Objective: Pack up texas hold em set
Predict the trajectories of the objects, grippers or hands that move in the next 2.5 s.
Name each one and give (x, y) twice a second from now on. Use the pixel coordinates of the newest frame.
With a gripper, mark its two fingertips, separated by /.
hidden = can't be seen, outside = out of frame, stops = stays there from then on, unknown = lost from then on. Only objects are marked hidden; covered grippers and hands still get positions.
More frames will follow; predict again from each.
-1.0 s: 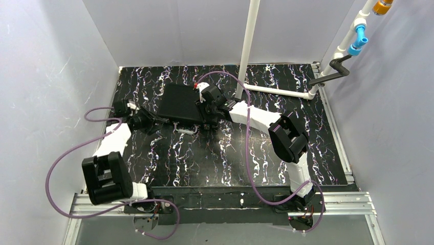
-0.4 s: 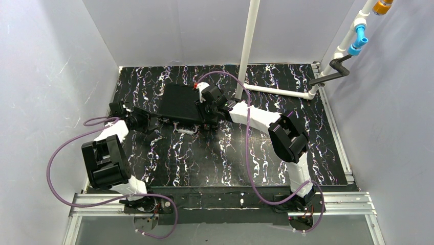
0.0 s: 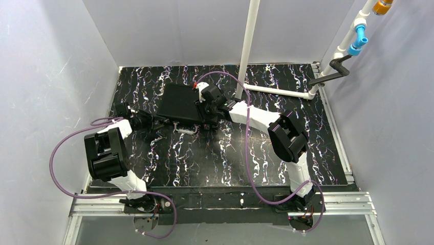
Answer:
left gripper: (163, 119)/(163, 126) (165, 122)/(165, 129) (161, 124)/(165, 136) (168, 126)/(162, 132) (196, 130)/(186, 138) (176, 112)/(165, 130)
right gripper: (205, 122)/(212, 124) (204, 122)/(211, 123) (204, 122)/(211, 123) (205, 122)/(212, 124) (225, 131)/(230, 133) (293, 117)/(296, 130)

